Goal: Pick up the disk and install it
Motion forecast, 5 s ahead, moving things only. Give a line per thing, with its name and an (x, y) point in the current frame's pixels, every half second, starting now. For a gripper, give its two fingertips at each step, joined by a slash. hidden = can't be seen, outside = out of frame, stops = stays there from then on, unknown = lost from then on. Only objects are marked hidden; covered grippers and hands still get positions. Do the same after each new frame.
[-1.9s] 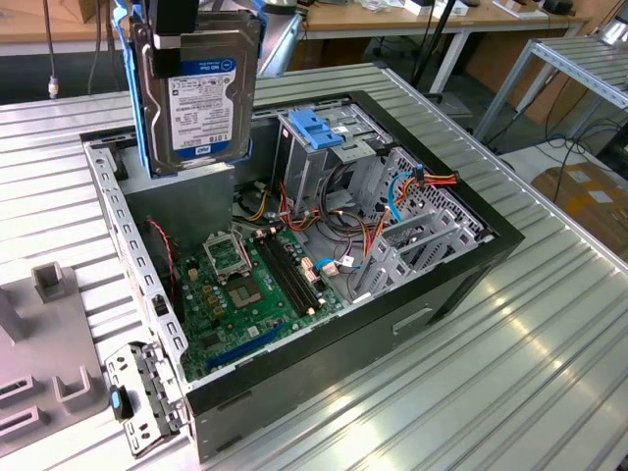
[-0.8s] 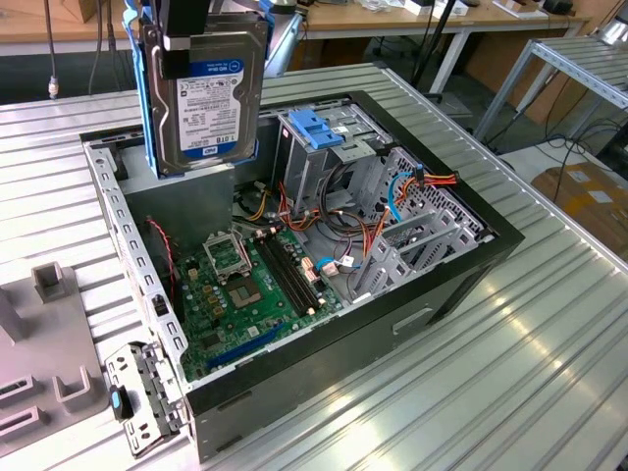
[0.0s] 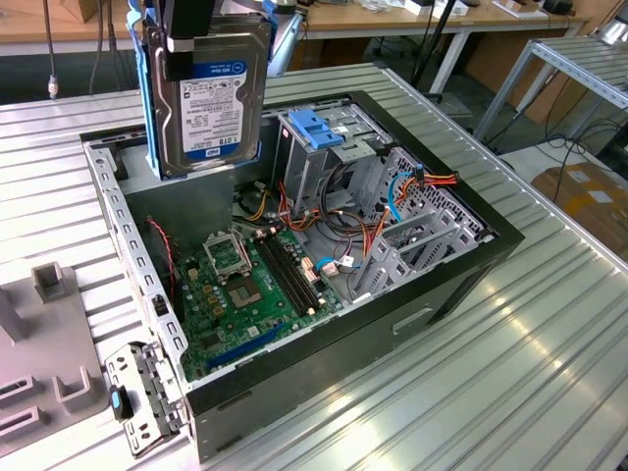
hard drive in blue caddy: (207, 95) (210, 96) (213, 96) (215, 97) (218, 97) (221, 97) (223, 97) (226, 96) (229, 96) stops
gripper: (169, 63)/(180, 80) (172, 63)/(183, 80) (175, 63)/(186, 80) (178, 63)/(189, 80) (181, 63)/(192, 80) (184, 63)/(195, 80) (186, 63)/(198, 80) (189, 63)/(201, 80) (191, 63)/(203, 80) (194, 63)/(205, 80) (196, 63)/(208, 80)

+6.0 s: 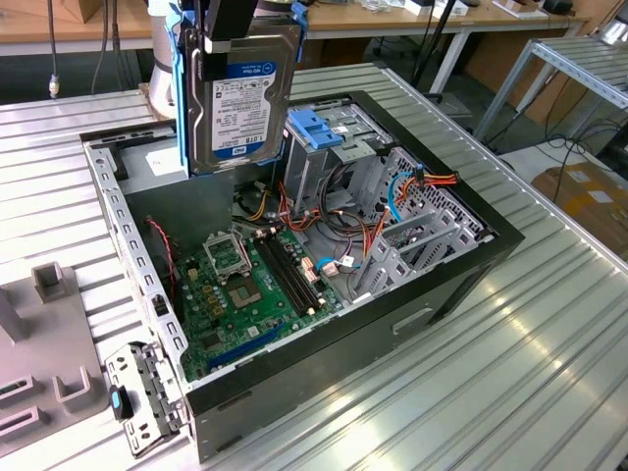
hard drive in blue caddy: (237, 96) (239, 97) (240, 98) (241, 99) (242, 99) (243, 101) (243, 102) (244, 103) (245, 104) (247, 106) (254, 113)
gripper: (201, 63)/(213, 80) (202, 63)/(214, 80) (203, 64)/(215, 81) (204, 65)/(216, 82) (205, 66)/(217, 83) (206, 68)/(218, 85) (207, 69)/(219, 86) (207, 70)/(220, 87) (207, 70)/(220, 87) (209, 72)/(221, 89) (213, 77)/(226, 95)

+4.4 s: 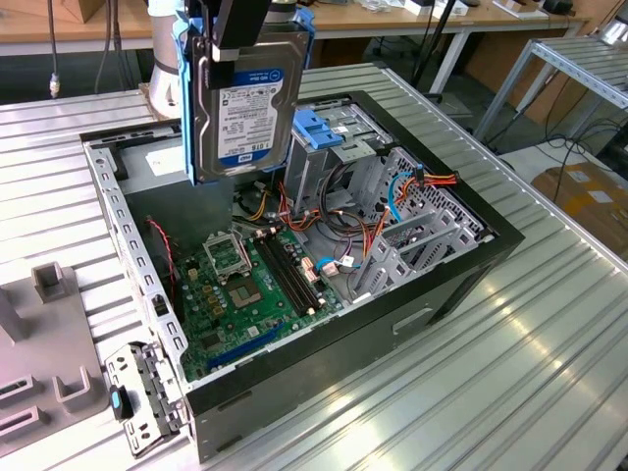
hard drive in blue caddy: (245, 104) (252, 112) (259, 119) (267, 127) (279, 133) (301, 138) (322, 143) (343, 148) (363, 154) (380, 162) (405, 168)
gripper: (208, 71)/(221, 88) (212, 75)/(224, 93) (218, 84)/(232, 102) (225, 92)/(239, 111) (257, 100)/(272, 119) (287, 99)/(302, 116) (306, 100)/(322, 117) (322, 117)/(339, 136) (353, 123)/(370, 141) (366, 133)/(384, 151) (391, 142)/(410, 160)

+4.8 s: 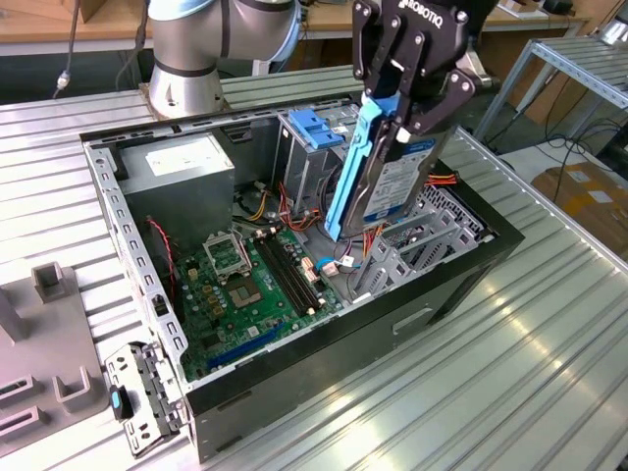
hard drive in blue caddy: (390, 167) (419, 168) (436, 167) (442, 169) (446, 172) (446, 175) (446, 178) (446, 182) (443, 187) (439, 193) (436, 198)
gripper: (377, 141)/(395, 159) (406, 142)/(425, 159) (425, 139)/(443, 156) (433, 141)/(451, 157) (432, 146)/(450, 162) (433, 148)/(451, 165) (434, 152)/(452, 168) (433, 155)/(451, 172) (432, 158)/(450, 175) (429, 164)/(446, 180) (425, 171)/(442, 187)

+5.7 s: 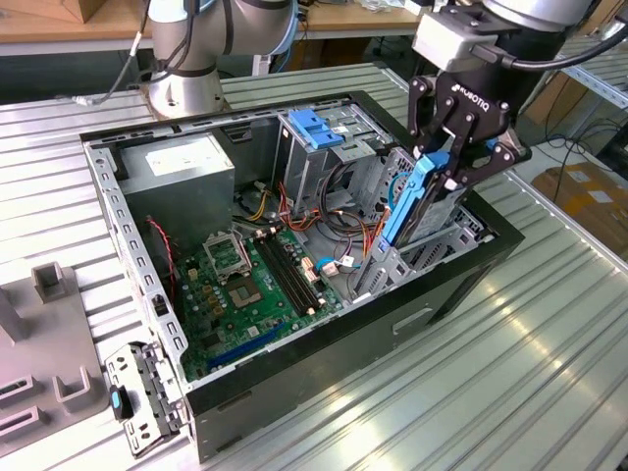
hard drive in blue caddy: (431, 206) (427, 213) (422, 219) (418, 226) (414, 233) (411, 238) (408, 244) (405, 250) (402, 256) stops
gripper: (420, 180)/(437, 197) (416, 190)/(432, 206) (412, 198)/(428, 215) (409, 206)/(424, 222) (409, 208)/(424, 223) (409, 207)/(424, 223) (408, 207)/(424, 224) (407, 205)/(426, 225) (411, 211)/(420, 220) (416, 215)/(416, 216) (416, 215)/(416, 215)

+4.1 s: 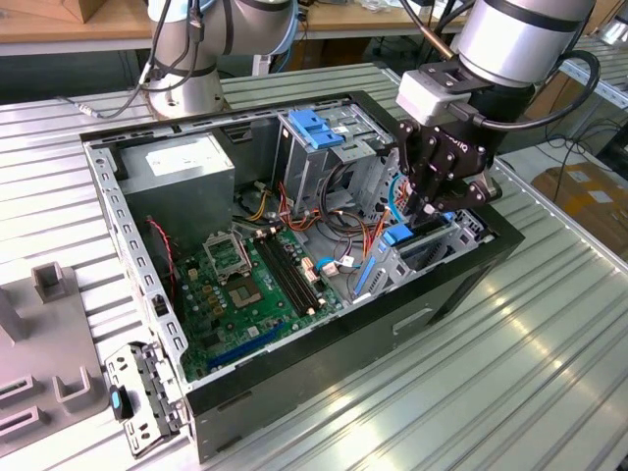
gripper: (413, 212)/(419, 219) (416, 215)/(416, 215) (416, 215)/(416, 215) (415, 215)/(416, 215) (415, 215)/(416, 215) (419, 214)/(419, 214) (423, 212)/(423, 212) (431, 209)/(431, 209) (436, 206)/(437, 207) (442, 204)/(442, 205) (447, 199)/(447, 200)

